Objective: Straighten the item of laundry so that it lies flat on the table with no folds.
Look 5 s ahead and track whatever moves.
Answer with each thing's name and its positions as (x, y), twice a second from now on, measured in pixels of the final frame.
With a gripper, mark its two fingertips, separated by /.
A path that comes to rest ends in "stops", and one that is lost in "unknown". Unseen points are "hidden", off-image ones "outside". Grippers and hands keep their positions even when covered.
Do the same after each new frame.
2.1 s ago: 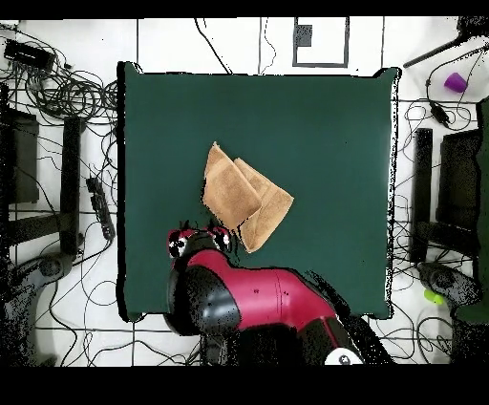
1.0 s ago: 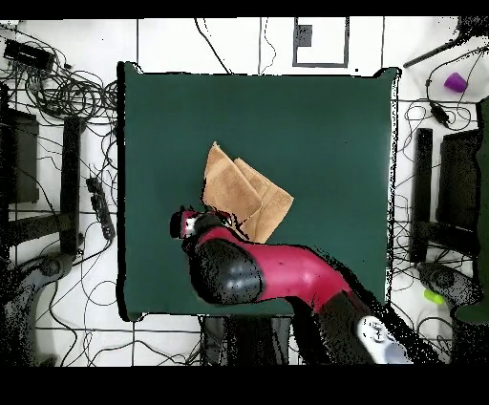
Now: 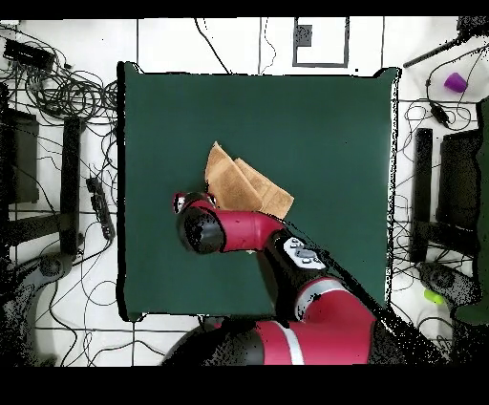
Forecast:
tan towel: (246, 198) (250, 198) (252, 198) (256, 199) (258, 199) (248, 195) (246, 195) (244, 195) (244, 195) (242, 195) (235, 195)
gripper: (192, 193)/(206, 194) (197, 189)/(211, 190) (199, 189)/(214, 189) (241, 180)/(256, 182) (283, 185)/(297, 187) (270, 186)/(284, 186) (256, 179)/(270, 179) (233, 174)/(247, 175) (227, 177)/(241, 178) (221, 175)/(235, 176) (169, 182)/(185, 182)

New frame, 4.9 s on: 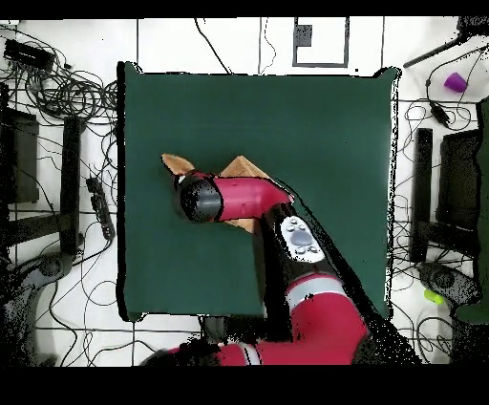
gripper: (193, 177)/(208, 178) (156, 194)/(173, 194) (175, 208)/(192, 208) (204, 178)/(219, 180) (213, 156)/(227, 159) (214, 155)/(229, 158) (218, 158)/(233, 160) (214, 158)/(230, 160) (190, 170)/(204, 170) (189, 173)/(204, 174) (197, 171)/(211, 172)

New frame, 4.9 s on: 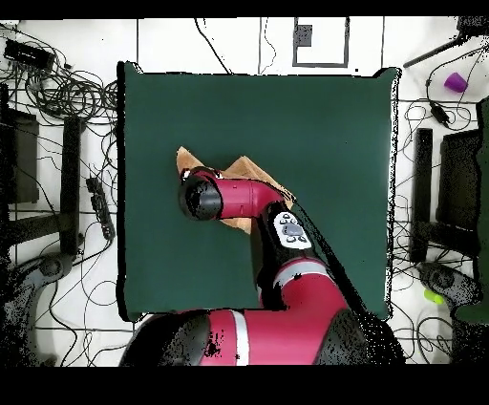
tan towel: (238, 195) (240, 195) (241, 195) (242, 195) (239, 193) (229, 190) (214, 191) (208, 199) (207, 212) (201, 235) (199, 247)
gripper: (196, 171)/(210, 172) (203, 171)/(217, 173) (211, 170)/(222, 172) (218, 171)/(218, 171) (212, 175)/(212, 175) (185, 176)/(185, 176) (165, 188)/(165, 188) (162, 206)/(162, 206) (168, 231)/(168, 231) (165, 268)/(165, 268) (164, 288)/(164, 288)

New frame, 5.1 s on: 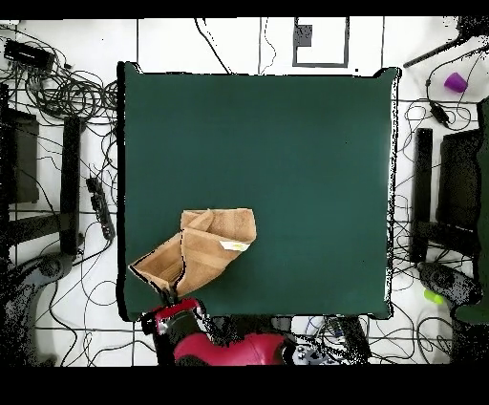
tan towel: (199, 248) (206, 256) (208, 258) (209, 260) (211, 263) (212, 264) (211, 266) (210, 269) (208, 274) stops
gripper: (167, 290)/(167, 290) (184, 304)/(184, 304) (188, 308)/(188, 308) (193, 311)/(193, 311) (201, 317)/(201, 317) (201, 320)/(201, 320) (198, 322)/(198, 322) (195, 324)/(202, 323) (190, 326)/(204, 323) (193, 323)/(207, 320) (214, 293)/(229, 289)

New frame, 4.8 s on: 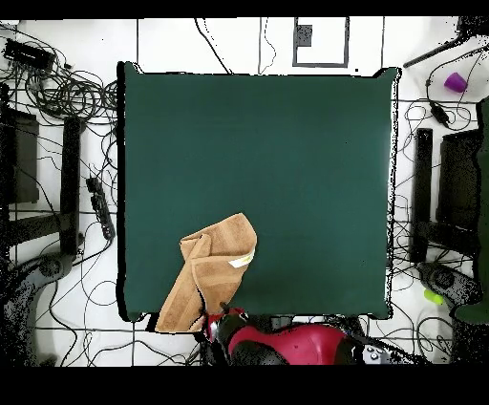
gripper: (205, 307)/(220, 303) (229, 263)/(243, 260) (232, 236)/(246, 233) (229, 233)/(243, 229) (229, 233)/(243, 229) (230, 232)/(244, 229) (231, 231)/(244, 228) (230, 230)/(244, 228) (231, 232)/(244, 229) (240, 240)/(253, 238) (257, 248)/(271, 246)

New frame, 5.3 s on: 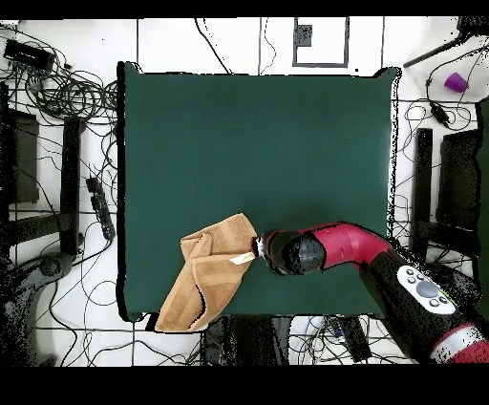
tan towel: (208, 273) (207, 274) (207, 274) (207, 274) (208, 273) (210, 272) (210, 272) (210, 271) (211, 270) (211, 268) (215, 260)
gripper: (254, 243)/(267, 241) (235, 240)/(249, 236) (236, 240)/(250, 236) (236, 239)/(250, 236) (237, 239)/(250, 235) (247, 235)/(247, 235) (247, 236)/(247, 236) (247, 234)/(247, 234) (247, 233)/(247, 233) (246, 231)/(246, 231) (241, 213)/(241, 213)

